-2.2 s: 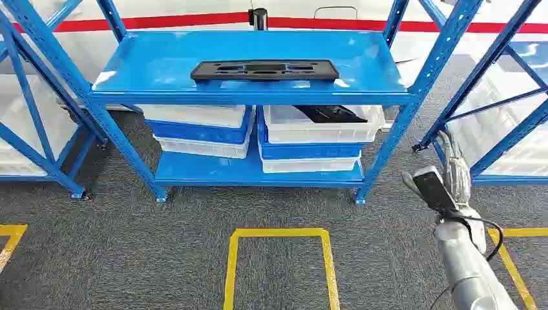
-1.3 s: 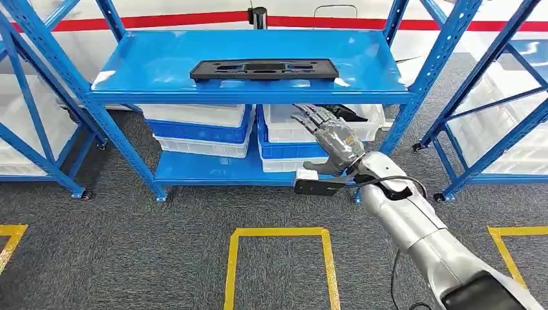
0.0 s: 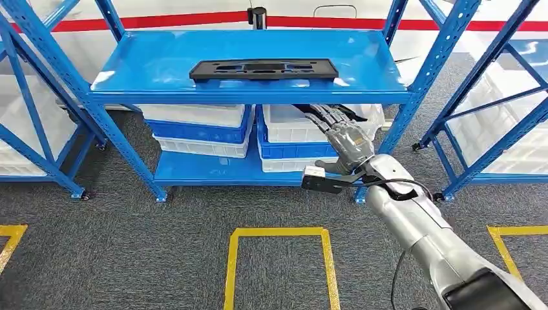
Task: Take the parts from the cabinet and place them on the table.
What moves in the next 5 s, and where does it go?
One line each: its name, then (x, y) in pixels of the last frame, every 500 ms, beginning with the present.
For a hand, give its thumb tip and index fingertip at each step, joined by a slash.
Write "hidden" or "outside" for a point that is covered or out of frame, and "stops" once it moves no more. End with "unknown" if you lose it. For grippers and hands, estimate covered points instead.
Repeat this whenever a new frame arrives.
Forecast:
black plastic license plate holder: (264, 69) (264, 70) (265, 71) (247, 76) (240, 78) (243, 78) (236, 81) (224, 85) (219, 89) (218, 93) (228, 98)
right robot hand: (316, 163)/(305, 115) (313, 166)/(302, 119) (310, 170)/(298, 123) (310, 172)/(298, 125) (310, 172)/(298, 125) (311, 171)/(299, 125) (312, 169)/(300, 123) (313, 166)/(302, 120) (304, 162)/(291, 116) (289, 157)/(272, 110) (229, 171)/(202, 126)

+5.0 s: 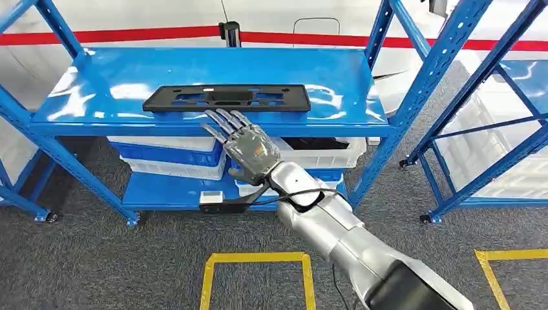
black plastic license plate holder: (228, 98) (233, 103) (237, 108) (245, 113) (247, 118) (247, 122) (244, 127) (240, 131) (239, 135) (250, 137) (236, 130)
right robot hand: (229, 171)/(202, 126) (229, 176)/(200, 132) (232, 178)/(206, 135) (244, 172)/(221, 127) (254, 162)/(234, 117) (263, 158)/(247, 113) (269, 159)/(256, 119) (276, 159)/(265, 126) (282, 160)/(273, 133) (288, 162)/(281, 141) (290, 144)/(279, 126)

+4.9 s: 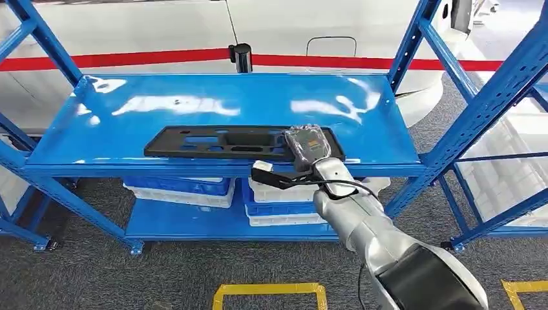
black plastic license plate holder: (244, 143) (214, 84) (218, 62) (214, 75) (212, 122) (212, 156) (211, 189) (214, 196) (218, 196) (220, 200) (218, 201)
right robot hand: (291, 157)/(281, 140) (290, 100)/(277, 79) (303, 84)/(290, 63) (302, 97)/(289, 83) (307, 130)/(291, 116) (305, 145)/(290, 132) (304, 161)/(289, 148) (306, 167)/(290, 154) (308, 170)/(293, 157) (307, 173)/(292, 162) (305, 175)/(289, 164)

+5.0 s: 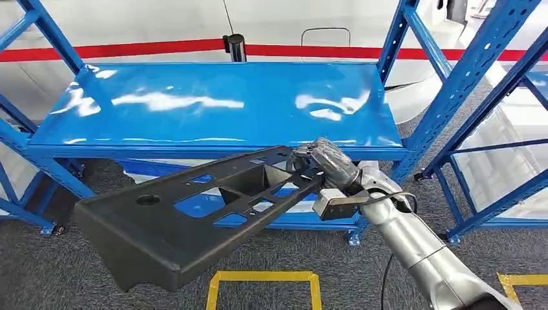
black plastic license plate holder: (218, 201) (218, 200) (225, 200) (226, 200) (227, 200) (226, 202) (221, 204) (213, 208) (203, 213) (204, 212) (208, 209)
right robot hand: (305, 175)/(289, 164) (306, 173)/(290, 162) (311, 176)/(295, 166) (312, 177)/(298, 166) (314, 177)/(300, 166) (312, 178)/(299, 167) (308, 180)/(295, 169) (302, 185)/(288, 173) (294, 188)/(279, 176) (295, 187)/(280, 175) (298, 187)/(283, 175)

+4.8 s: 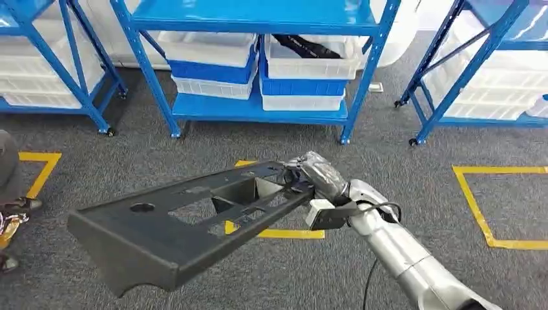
black plastic license plate holder: (208, 209) (207, 210) (201, 204) (195, 198) (191, 191) (198, 181) (205, 180) (208, 179) (211, 177) (207, 179) (206, 174)
right robot hand: (299, 187)/(284, 175) (297, 188)/(282, 176) (293, 184)/(277, 173) (289, 181)/(273, 170) (288, 177)/(271, 165) (292, 173)/(275, 161) (296, 175)/(279, 163) (298, 176)/(282, 164) (301, 175)/(284, 163) (297, 175)/(280, 163) (297, 171)/(281, 159)

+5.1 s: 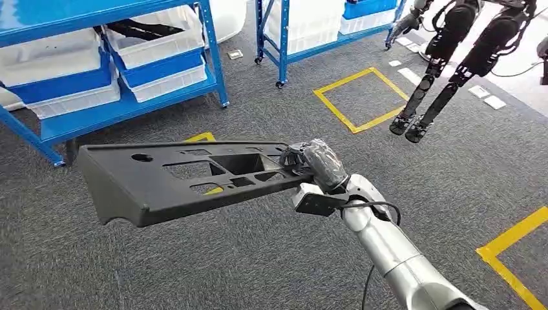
black plastic license plate holder: (206, 173) (205, 174) (203, 176) (200, 177) (197, 179) (194, 182) (197, 183) (201, 184) (205, 185) (207, 188) (210, 188)
right robot hand: (298, 170)/(282, 158) (296, 172)/(280, 160) (294, 172)/(278, 160) (292, 172)/(276, 161) (291, 173)/(274, 162) (289, 174)/(273, 163) (291, 176)/(275, 165) (295, 178)/(278, 167) (298, 180)/(282, 169) stops

